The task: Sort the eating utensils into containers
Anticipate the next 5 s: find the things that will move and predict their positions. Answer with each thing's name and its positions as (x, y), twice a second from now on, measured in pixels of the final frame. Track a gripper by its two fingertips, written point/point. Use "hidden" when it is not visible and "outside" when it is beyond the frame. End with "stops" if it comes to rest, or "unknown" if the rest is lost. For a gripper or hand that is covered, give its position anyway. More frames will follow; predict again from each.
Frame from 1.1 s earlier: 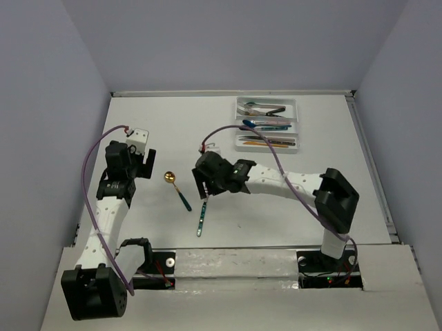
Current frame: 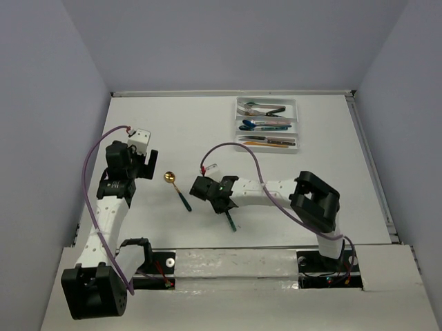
fork with teal patterned handle: (224, 208) hidden hidden hidden (268, 113) stops
gold spoon with dark green handle: (178, 191) (178, 191) (178, 191) (178, 191) (178, 191) (178, 191) (178, 191) (180, 191) (210, 207) (220, 212) hidden
robot's left gripper: (125, 158)/(149, 164) (130, 143)/(153, 152) (152, 147)/(171, 155) (151, 147)/(170, 155) (149, 146)/(169, 154) (107, 145)/(132, 146) (108, 150)/(132, 151) stops
robot's right gripper: (225, 204)/(225, 203) (256, 82)/(257, 82) (262, 107)/(262, 106) (265, 109)/(265, 100) (269, 90)/(273, 76) (167, 141)/(185, 124) (177, 208)/(190, 197) (185, 201)/(185, 201) (223, 220)/(223, 220) (225, 222)/(230, 218) (227, 205)/(227, 205)

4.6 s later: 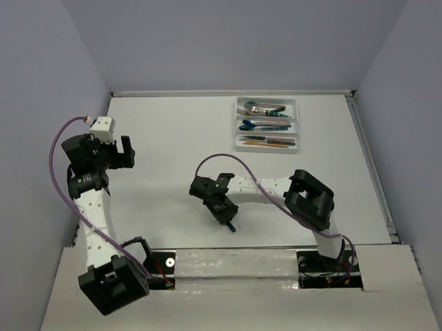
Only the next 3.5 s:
gold spoon with dark green handle: (220, 212) hidden hidden hidden hidden (269, 125) stops
robot's right gripper: (225, 222)/(229, 219) (228, 188)/(228, 188) (262, 104)/(263, 103) (267, 118)/(267, 117) (276, 123)/(276, 122) (278, 122)/(279, 109) (310, 86)/(333, 79) (338, 142)/(355, 154)

